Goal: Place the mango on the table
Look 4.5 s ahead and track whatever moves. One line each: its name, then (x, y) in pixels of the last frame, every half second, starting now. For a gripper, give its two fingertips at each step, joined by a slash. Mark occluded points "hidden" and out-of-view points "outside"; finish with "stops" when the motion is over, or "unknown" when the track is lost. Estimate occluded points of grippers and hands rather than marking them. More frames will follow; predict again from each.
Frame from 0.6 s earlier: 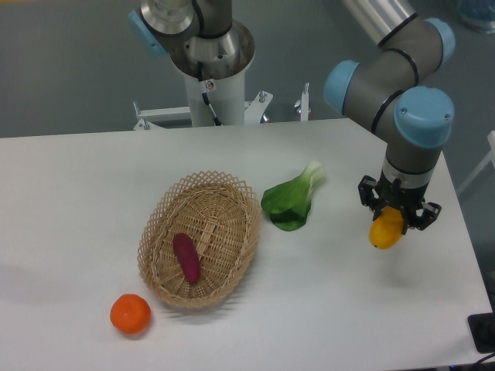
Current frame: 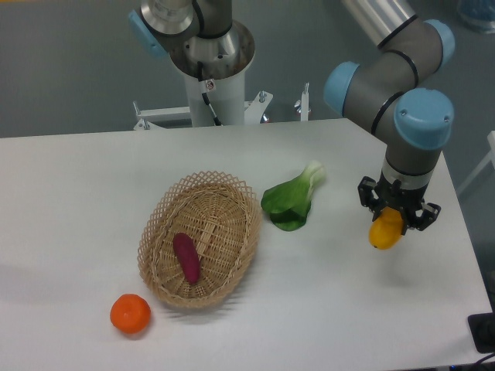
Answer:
yellow mango: (388, 226) (386, 228) (381, 237) (372, 246) (358, 239) (349, 231) stops
gripper: (400, 228)/(379, 219) (399, 229)/(378, 220) (394, 233)/(373, 225) (386, 253)/(365, 247) (369, 237)/(349, 231) (354, 232)/(334, 222) (363, 236)/(327, 217) (377, 239)/(338, 221) (391, 237)/(350, 216) (406, 239)/(365, 214)

